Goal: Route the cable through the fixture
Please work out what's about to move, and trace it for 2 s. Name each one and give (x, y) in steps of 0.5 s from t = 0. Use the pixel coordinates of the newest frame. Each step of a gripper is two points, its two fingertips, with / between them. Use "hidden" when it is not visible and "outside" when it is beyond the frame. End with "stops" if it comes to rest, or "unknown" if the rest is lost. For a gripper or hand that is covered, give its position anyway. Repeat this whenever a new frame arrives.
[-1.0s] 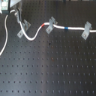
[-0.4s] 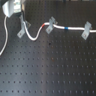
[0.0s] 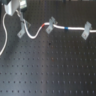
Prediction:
white cable with tape marks: (31, 36) (30, 34) (30, 34) (29, 33) (29, 33)
robot gripper: (22, 21)/(24, 20) (20, 20)/(22, 19) (20, 21)/(20, 19) (19, 21)/(19, 20) (18, 22)/(18, 21)

